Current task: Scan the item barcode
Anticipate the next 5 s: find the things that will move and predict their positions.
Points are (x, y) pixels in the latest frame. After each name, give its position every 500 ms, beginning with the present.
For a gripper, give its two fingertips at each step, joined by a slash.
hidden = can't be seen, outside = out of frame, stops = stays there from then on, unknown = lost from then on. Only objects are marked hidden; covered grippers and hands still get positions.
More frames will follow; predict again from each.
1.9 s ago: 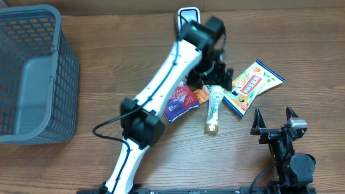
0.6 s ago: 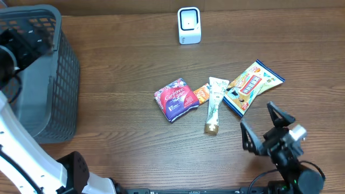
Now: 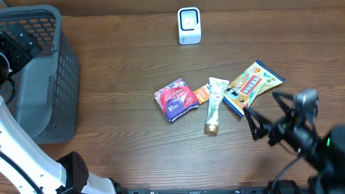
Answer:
white tube with gold cap: (215, 105) (215, 105) (215, 105) (215, 105) (217, 105) (216, 96) (212, 76) (207, 58) (203, 38) (195, 21) (195, 18)
robot's right gripper: (245, 107)/(272, 92) (221, 88)/(241, 86) (208, 108)/(232, 109) (206, 111)/(230, 112) (211, 112)/(226, 112) (219, 110)/(222, 110) (209, 76)/(211, 76) (205, 66)/(207, 66) (198, 46)/(201, 46) (191, 28)/(193, 28) (192, 22)/(194, 23)

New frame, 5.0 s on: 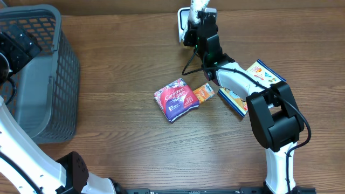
white tube with gold cap: (195, 18) (198, 19) (196, 10) (194, 21) (187, 25) (196, 23) (249, 14) (327, 63) hidden hidden hidden
robot's right gripper: (192, 22)/(194, 23) (196, 23)/(198, 23) (194, 14)/(196, 15) (190, 30)/(192, 31) (183, 34)/(184, 35) (192, 24)/(193, 26) (240, 21)/(241, 22) outside outside outside (313, 21)/(317, 44)

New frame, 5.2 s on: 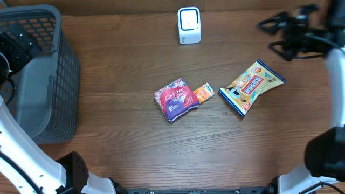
robot's right gripper: (258, 28)/(269, 45) (202, 49)/(222, 58) (191, 60)/(213, 65) (173, 72)/(196, 73) (162, 82)/(186, 81) (155, 88)/(180, 85) (158, 87)/(184, 85) (164, 88)/(190, 87) (201, 73)/(228, 80) (245, 71)/(265, 88) (241, 79)/(260, 93)

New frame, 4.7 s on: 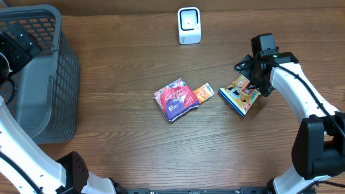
yellow snack bag with blue edges: (251, 87) (251, 86) (252, 85) (238, 74) (220, 62) (202, 49) (205, 39) (214, 30) (223, 22) (282, 47) (342, 73)
robot's right gripper: (242, 72)/(261, 88) (241, 85)/(260, 99) (251, 93)/(252, 94) (218, 73)/(218, 73) (201, 60)/(201, 60) (200, 53)/(200, 53) (203, 33)/(203, 33) (190, 38)/(190, 38) (237, 20)/(237, 20) outside outside

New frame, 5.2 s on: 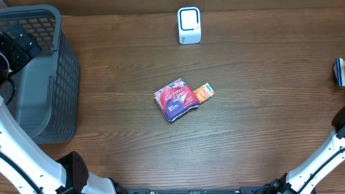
pink and purple Carefree pack: (177, 100) (177, 100) (177, 100) (177, 100) (177, 100) (177, 100) (177, 100) (176, 100) (175, 101) (181, 88) (189, 68)
robot's right gripper: outside (332, 22)/outside (212, 59)/(239, 63) (178, 106)/(194, 100) (181, 90)/(199, 85) (200, 73)/(222, 76) (191, 84)/(207, 83) (182, 91)/(196, 89) (179, 95)/(190, 94) (190, 90)/(192, 90) (201, 63)/(202, 65)

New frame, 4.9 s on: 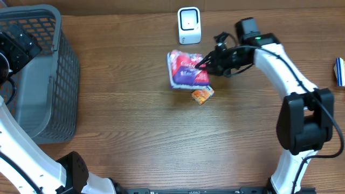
pink and purple Carefree pack: (188, 70) (194, 58) (174, 75) (182, 55) (191, 35) (200, 15) (241, 12) hidden hidden hidden hidden
robot's right gripper: (198, 67)/(199, 68) (202, 61)/(202, 62) (183, 77)/(183, 77) (184, 68)/(184, 68) (202, 22)/(202, 22) (211, 20)/(211, 20) (247, 18)/(247, 18) outside outside outside (292, 38)/(304, 59)

